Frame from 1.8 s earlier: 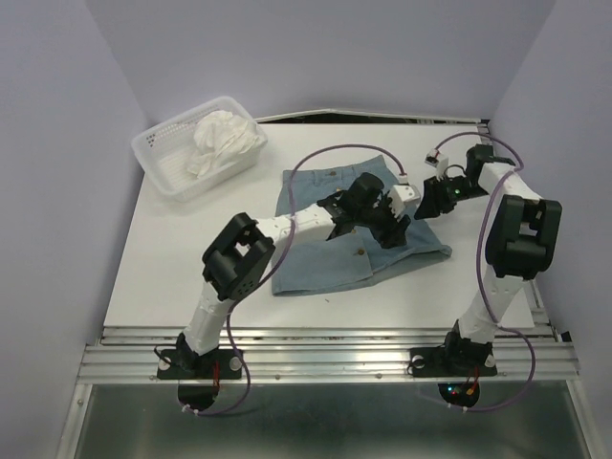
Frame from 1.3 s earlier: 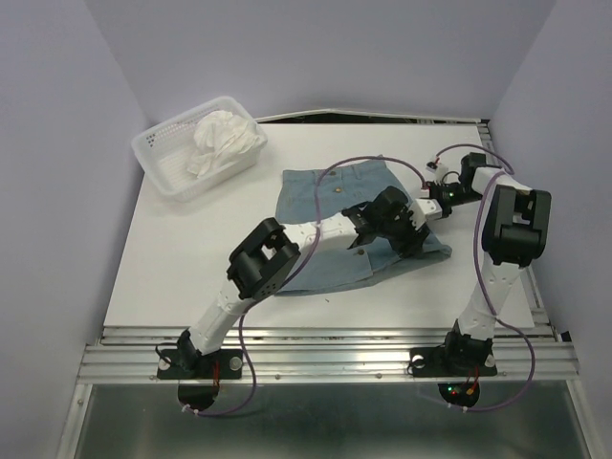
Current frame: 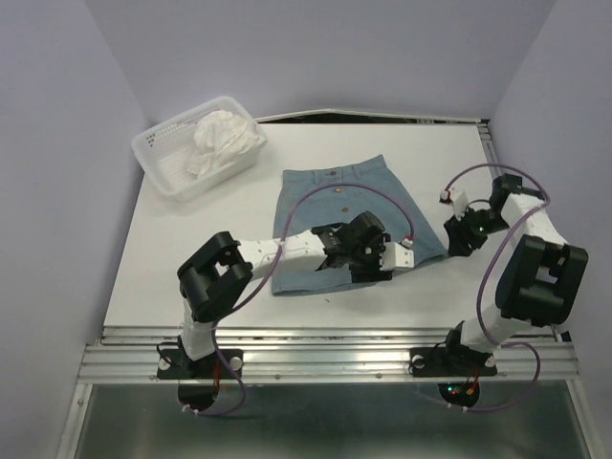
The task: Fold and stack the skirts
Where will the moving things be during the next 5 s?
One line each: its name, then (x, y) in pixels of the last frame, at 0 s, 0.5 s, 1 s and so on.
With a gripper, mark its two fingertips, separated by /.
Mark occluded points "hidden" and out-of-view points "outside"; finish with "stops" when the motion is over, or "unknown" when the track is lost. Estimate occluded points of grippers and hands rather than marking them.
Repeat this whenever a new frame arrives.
robot's left gripper: (374, 257)/(374, 278) (373, 266)/(370, 286) (372, 256)/(372, 276) (371, 216)/(378, 232) (356, 216)/(362, 220) (357, 217)/(364, 222) (388, 269)/(387, 282) (379, 283)/(378, 297) (375, 279)/(375, 279) (364, 266)/(364, 266) (363, 269)/(364, 274)
robot's right gripper: (449, 254)/(457, 245) (453, 255)/(454, 238) (449, 262)/(449, 253) (448, 259)/(448, 259) (467, 250)/(467, 250) (468, 257)/(468, 257) (465, 257)/(465, 257) (465, 254)/(465, 254) (470, 245)/(470, 245) (460, 242)/(460, 242) (468, 236)/(468, 236)

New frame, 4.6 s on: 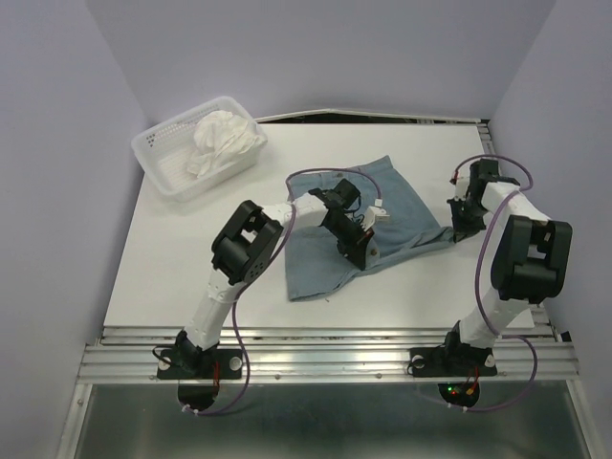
robot's left gripper: (365, 269)/(365, 269) (363, 270)/(365, 278) (345, 232)/(352, 236) (335, 228)/(341, 231) (332, 226)/(338, 229) (332, 226)/(338, 229) (330, 224)/(336, 227) (320, 172)/(333, 181) (292, 198)/(303, 201) (289, 205)/(289, 205) (286, 165)/(307, 179)
robot's right gripper: (460, 241)/(460, 241) (470, 235)/(470, 235) (471, 254)/(473, 253) (447, 219)/(459, 212) (431, 238)/(437, 230) (431, 254)/(432, 253) (443, 281)/(453, 261) (417, 185)/(437, 176) (386, 174)/(405, 170) (403, 176)/(403, 176) (414, 227)/(433, 226)

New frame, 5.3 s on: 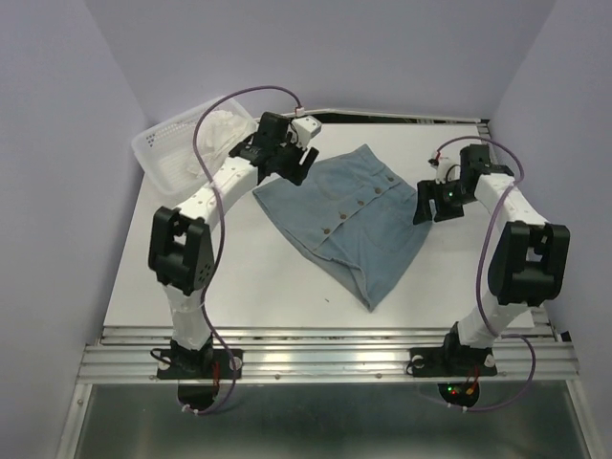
blue denim skirt: (351, 218) (358, 215) (365, 211) (369, 209) (369, 209) (369, 209) (369, 209) (369, 209) (369, 208) stops
robot's left gripper: (289, 164)/(307, 177) (296, 227)/(305, 232) (307, 179)/(318, 184) (273, 170)/(295, 179) (240, 200)/(258, 197) (237, 194)/(253, 189) (238, 194)/(253, 189) (237, 195)/(251, 190) (239, 197)/(254, 194) (288, 214)/(301, 217) (308, 211)/(320, 209)
robot's right gripper: (415, 222)/(434, 220) (416, 204)/(423, 202) (419, 242)/(422, 241) (394, 212)/(407, 202) (323, 271)/(317, 256) (318, 275)/(308, 265) (310, 271)/(297, 260) (307, 267)/(307, 267) (326, 239)/(326, 239) (381, 259)/(381, 259) (364, 261)/(364, 261)

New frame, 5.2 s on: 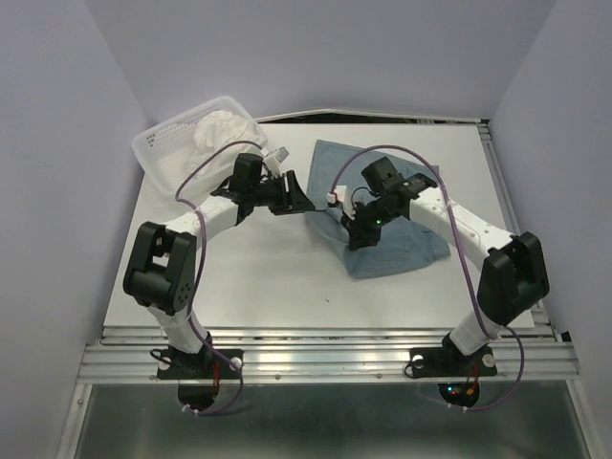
blue denim skirt: (375, 208) (373, 209) (369, 217) (369, 217) (369, 217) (369, 217) (369, 217) (369, 217) (366, 215) (361, 213) (361, 213)
robot's left gripper: (305, 210)/(315, 207) (306, 224)/(317, 220) (268, 209)/(281, 203) (299, 210)/(307, 211) (312, 217)/(316, 216) (313, 219)/(319, 218) (313, 222)/(318, 221) (314, 220)/(314, 220) (307, 206)/(307, 206) (287, 188)/(309, 198) (307, 248)/(310, 272)
robot's right gripper: (350, 248)/(350, 248) (345, 260)/(345, 260) (309, 298)/(310, 278) (375, 222)/(387, 211) (409, 257)/(425, 246) (411, 262)/(427, 251) (412, 262)/(427, 251) (414, 264)/(429, 253) (415, 267)/(430, 255) (425, 252)/(435, 234) (430, 270)/(430, 253)

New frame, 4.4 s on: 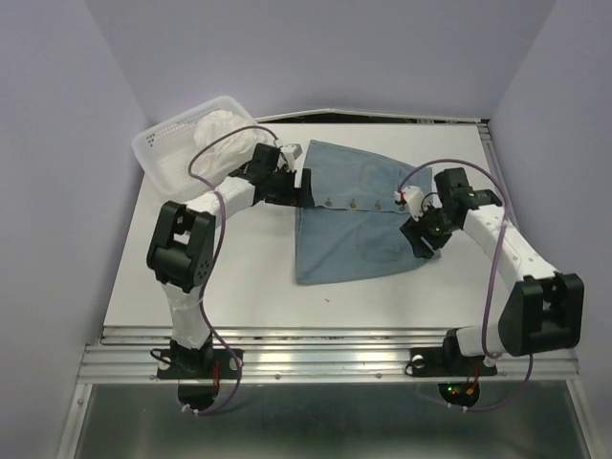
blue denim skirt: (361, 213) (361, 213) (361, 213) (362, 213) (362, 214) (361, 224) (356, 228) (352, 216) (351, 212) stops
robot's left gripper: (290, 201)/(313, 204) (309, 232)/(315, 256) (311, 259)/(310, 284) (309, 274)/(307, 287) (306, 279)/(306, 279) (298, 260)/(298, 260) (296, 195)/(296, 195) (306, 160)/(306, 160) (311, 165)/(311, 165) (316, 151)/(321, 158) (288, 154)/(302, 161)
robot's right gripper: (417, 256)/(428, 241) (431, 276)/(431, 256) (429, 263)/(429, 263) (430, 260)/(430, 260) (430, 259)/(430, 259) (437, 267)/(437, 267) (429, 242)/(429, 242) (425, 217)/(425, 217) (419, 222)/(419, 222) (418, 222)/(419, 219) (414, 207)/(421, 202)

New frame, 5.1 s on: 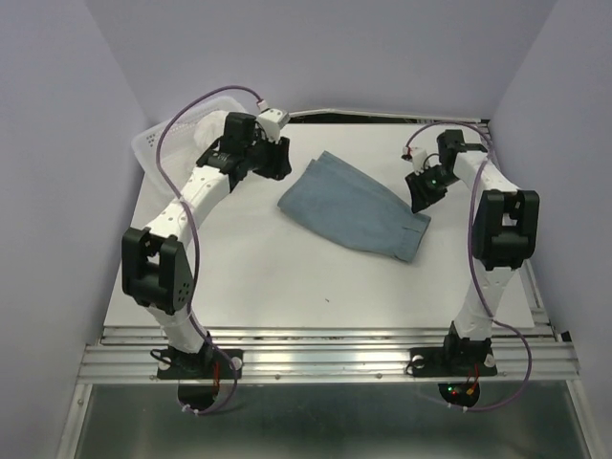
blue denim skirt: (353, 208) (352, 215) (352, 221) (349, 223) (348, 224) (346, 225) (342, 225) (339, 220) stops
robot's left gripper: (280, 167)/(292, 172) (291, 224)/(296, 224) (298, 172)/(305, 172) (316, 127)/(330, 134) (363, 209)/(371, 214) (326, 215)/(335, 221) (319, 218)/(327, 223) (312, 194)/(320, 197) (320, 190)/(330, 196) (330, 249)/(340, 255) (339, 261)/(349, 269)
robot's right gripper: (413, 212)/(419, 208) (405, 245)/(405, 245) (362, 266)/(369, 269) (391, 198)/(401, 203) (391, 234)/(393, 235) (363, 243)/(365, 245) (373, 226)/(377, 228) (371, 220)/(374, 221) (363, 232)/(366, 236) (353, 257)/(354, 258) (349, 263)/(349, 263)

